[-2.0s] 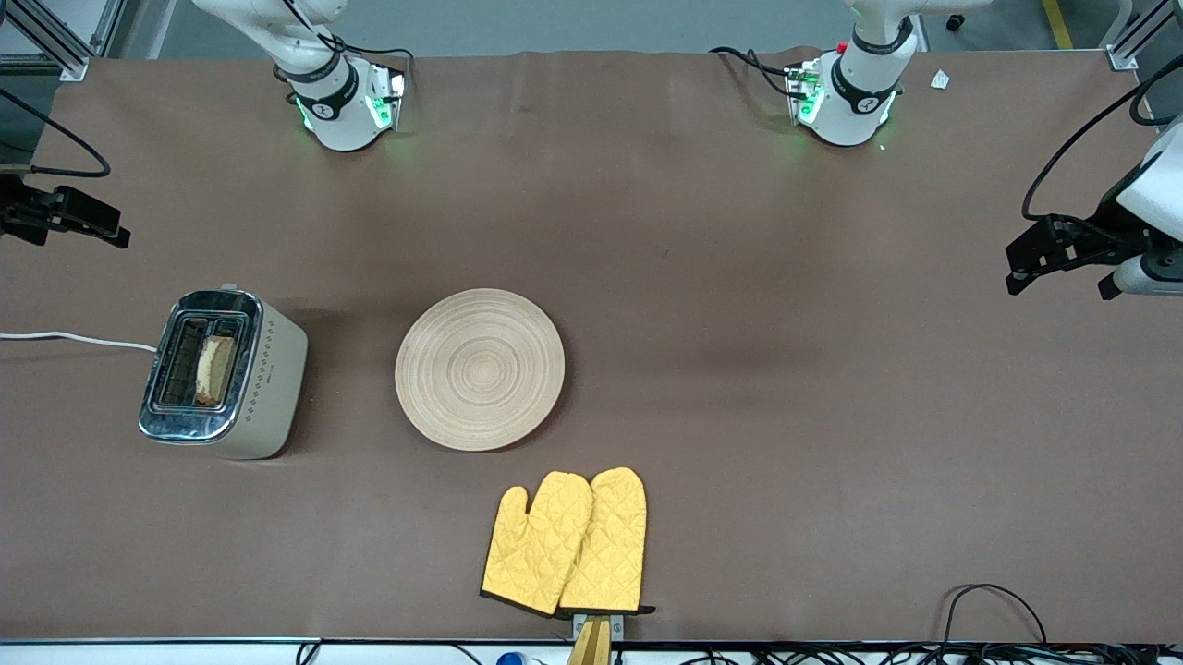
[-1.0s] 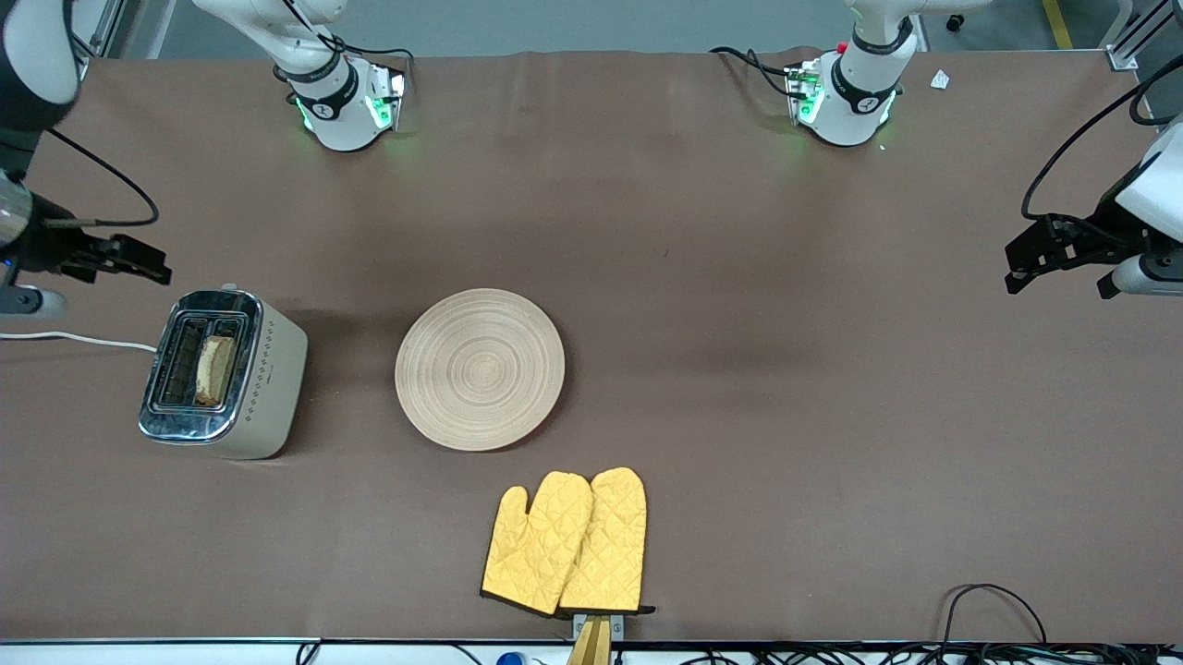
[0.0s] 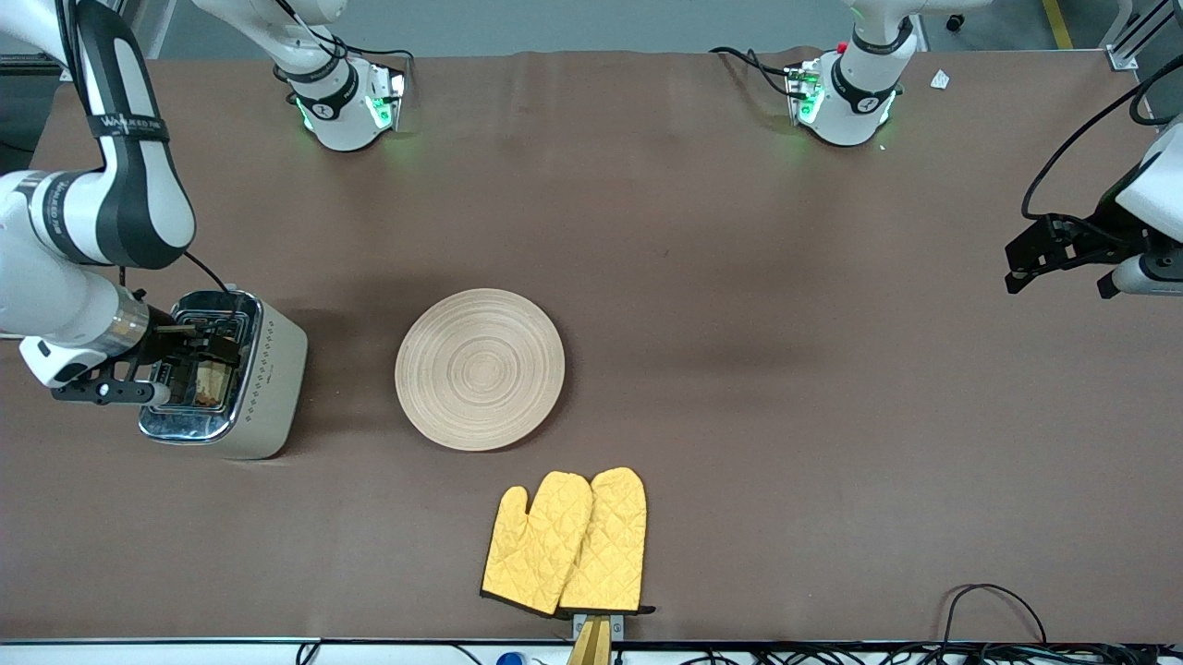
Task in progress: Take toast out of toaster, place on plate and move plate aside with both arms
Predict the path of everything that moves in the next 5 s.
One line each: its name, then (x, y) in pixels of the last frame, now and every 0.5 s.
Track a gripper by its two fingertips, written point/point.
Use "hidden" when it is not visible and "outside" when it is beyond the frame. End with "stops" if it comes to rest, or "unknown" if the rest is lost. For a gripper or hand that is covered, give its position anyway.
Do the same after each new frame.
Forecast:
slice of toast: (216, 371) (216, 371) (211, 368) (172, 322) (235, 317) (380, 352) (449, 350) (450, 361) (438, 364) stops
robot's left gripper: (1013, 287)/(1097, 292) (1013, 287)/(1098, 292) (1013, 287)/(1098, 292) (1014, 287)/(1098, 292) (1015, 287)/(1099, 292) (1015, 287)/(1099, 291) (1014, 287)/(1099, 291) (1014, 288)/(1098, 292) (1002, 294)/(1083, 299) (987, 283)/(1064, 287) (909, 288)/(981, 290)
robot's right gripper: (179, 360)/(234, 362) (209, 365)/(229, 365) (205, 361)/(212, 361) (141, 308)/(150, 308) (222, 301)/(231, 301) (367, 344)/(373, 344) (440, 341)/(446, 341) (441, 352)/(446, 352) (417, 355)/(422, 355) (414, 353)/(419, 353) (406, 350)/(426, 350)

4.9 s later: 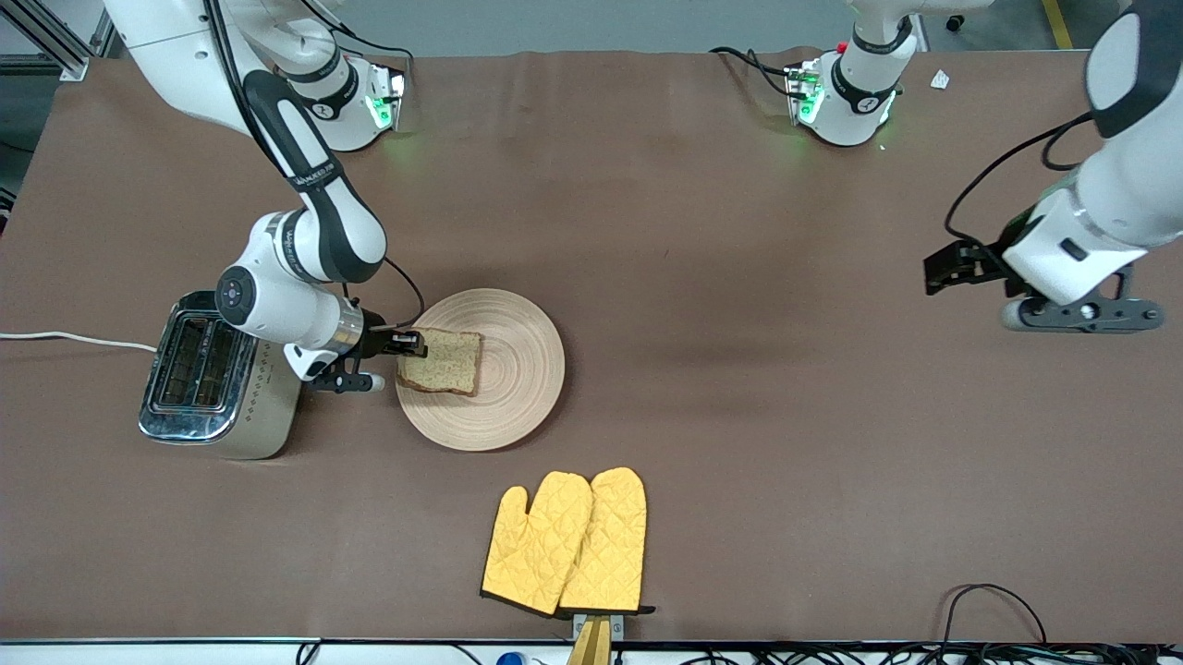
slice of toast: (440, 362) (442, 362) (442, 362) (442, 362) (442, 362) (442, 362) (442, 362) (432, 362) (440, 372) (508, 379) (646, 369)
round wooden plate: (481, 369) (481, 369) (481, 369) (481, 369) (481, 369) (481, 369) (481, 369) (470, 369) (474, 380) (545, 390) (685, 383)
robot's left gripper: (931, 288)/(1004, 290) (854, 305)/(915, 307) (777, 335)/(831, 333) (689, 358)/(737, 358) (599, 370)/(641, 376) (529, 364)/(568, 372) (521, 365)/(559, 373) (522, 365)/(540, 369) (535, 381)/(541, 383) (605, 402)/(608, 403) (750, 401)/(752, 403)
robot's right gripper: (411, 351)/(424, 351) (372, 352)/(413, 351) (293, 352)/(343, 346) (176, 338)/(239, 331) (63, 295)/(138, 291) (49, 267)/(126, 263) (51, 267)/(129, 263) (53, 267)/(131, 262) (54, 267)/(132, 262) (66, 268)/(144, 261) (67, 263)/(146, 255)

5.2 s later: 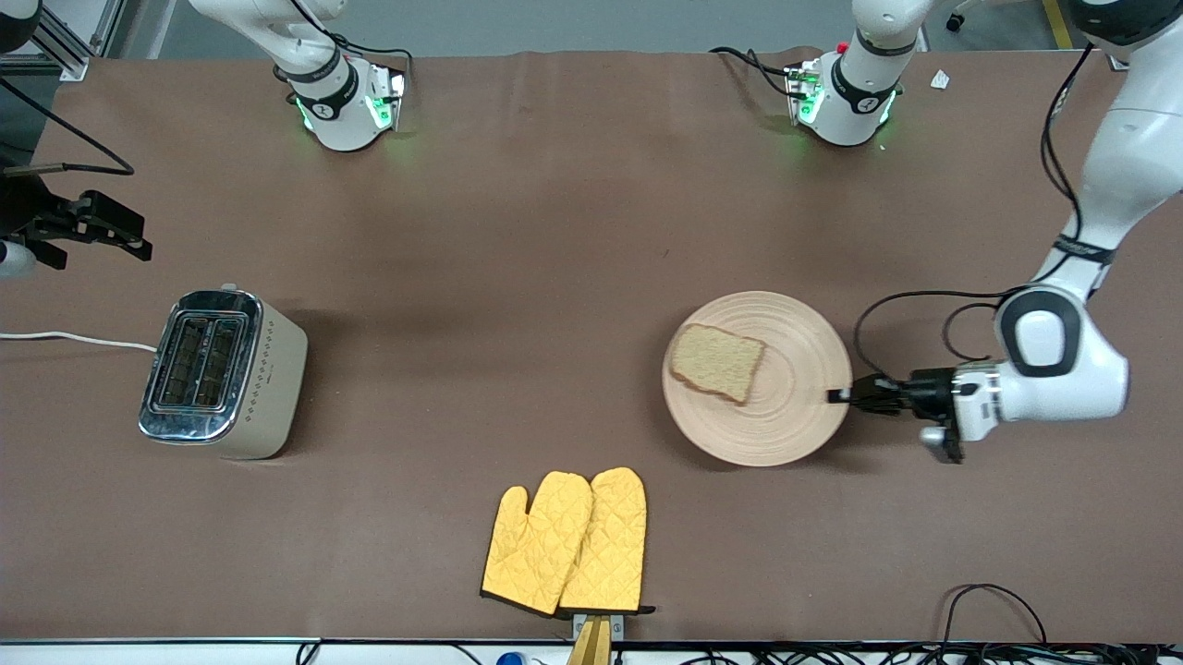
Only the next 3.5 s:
slice of toast: (717, 362) (799, 362) (810, 363) stops
round wooden plate: (756, 379) (842, 375) (851, 377) stops
robot's left gripper: (829, 398)/(831, 400) (916, 390)/(917, 392) (926, 393)/(929, 398) (984, 391)/(1004, 408) (1009, 386)/(1056, 411) (996, 341)/(1061, 367) (1028, 328)/(1100, 352) (996, 331)/(1073, 356)

